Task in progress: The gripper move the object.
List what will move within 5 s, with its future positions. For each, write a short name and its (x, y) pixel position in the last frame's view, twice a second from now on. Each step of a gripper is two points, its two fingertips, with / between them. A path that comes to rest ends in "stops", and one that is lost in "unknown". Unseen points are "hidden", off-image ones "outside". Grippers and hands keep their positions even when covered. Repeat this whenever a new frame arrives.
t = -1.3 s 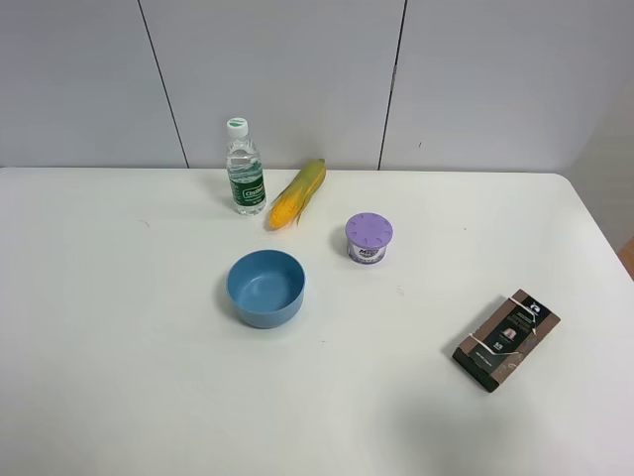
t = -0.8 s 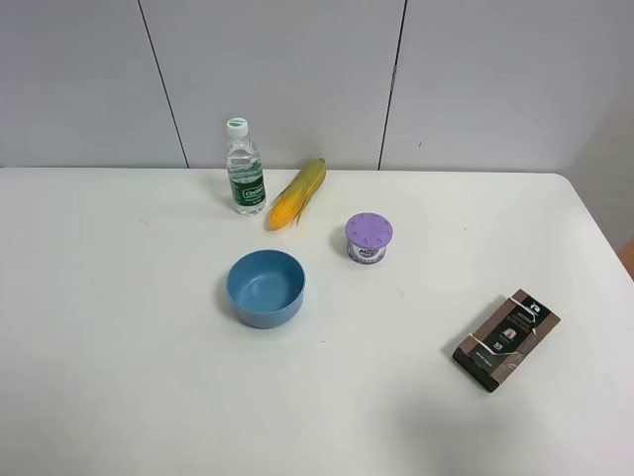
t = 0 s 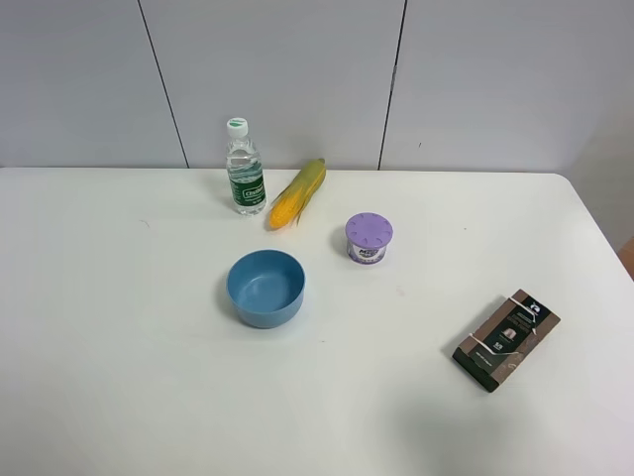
small cup with purple lid: (369, 238) (369, 238) (369, 238) (369, 238) (369, 238) (369, 238) (370, 226) (372, 206) (366, 212) (377, 224) (437, 262)
black robot gripper: outside (580, 319)/(581, 299) (486, 228)/(482, 212) (407, 212)/(403, 184) (363, 237)/(359, 199) (351, 256)/(345, 221) (350, 248)/(345, 216) (353, 227)/(348, 199) (347, 234)/(343, 201) (358, 247)/(352, 208) (418, 288)/(416, 251)

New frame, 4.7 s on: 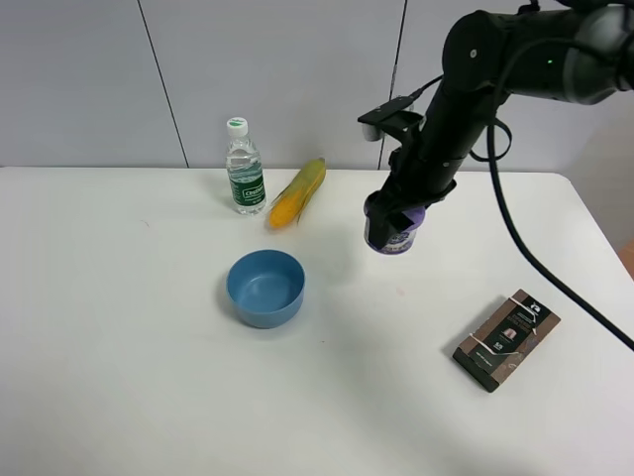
small cup with purple lid: (394, 222) (461, 284) (519, 286) (507, 263) (500, 275) (495, 268) stops
black robot gripper: (375, 247)/(368, 206) (442, 311)/(444, 276) (498, 308)/(501, 276) (482, 281)/(482, 256) (475, 291)/(475, 265) (472, 286)/(472, 261) (469, 286)/(469, 260) (477, 247)/(479, 218) (527, 173)/(524, 154) outside outside

